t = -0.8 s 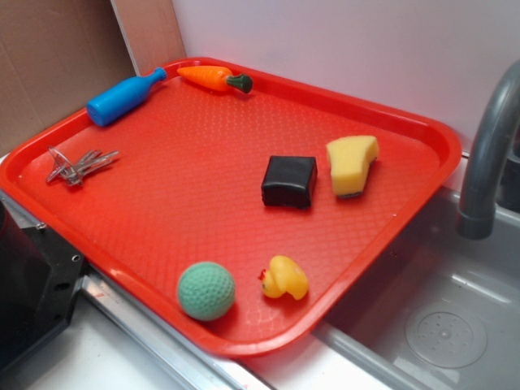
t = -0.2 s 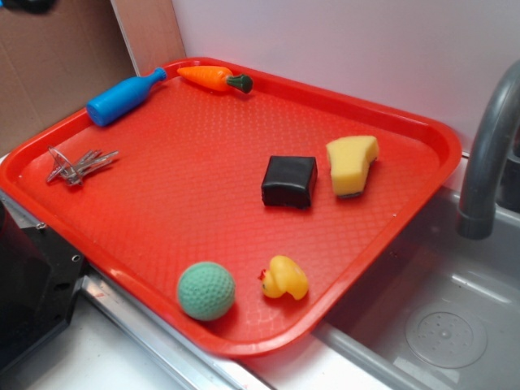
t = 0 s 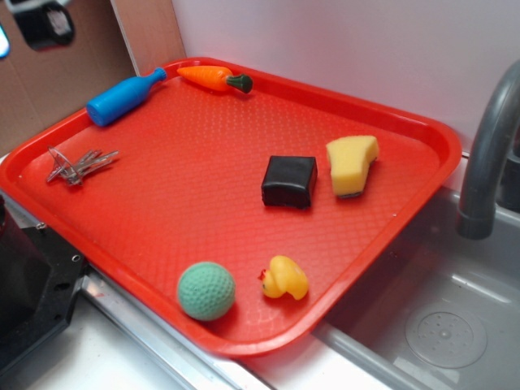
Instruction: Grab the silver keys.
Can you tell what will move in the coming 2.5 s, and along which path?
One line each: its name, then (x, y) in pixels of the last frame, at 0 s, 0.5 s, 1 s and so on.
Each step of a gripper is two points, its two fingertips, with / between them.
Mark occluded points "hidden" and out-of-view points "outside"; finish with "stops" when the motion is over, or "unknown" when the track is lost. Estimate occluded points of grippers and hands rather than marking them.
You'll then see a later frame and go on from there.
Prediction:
silver keys: (80, 166) (80, 166) (80, 166) (80, 166) (83, 165) (59, 136)
robot's right gripper: (6, 53)/(58, 43) (4, 94)/(61, 68) (12, 131)/(71, 103) (49, 166)/(91, 147) (72, 166)/(89, 158) (45, 105)/(61, 98)

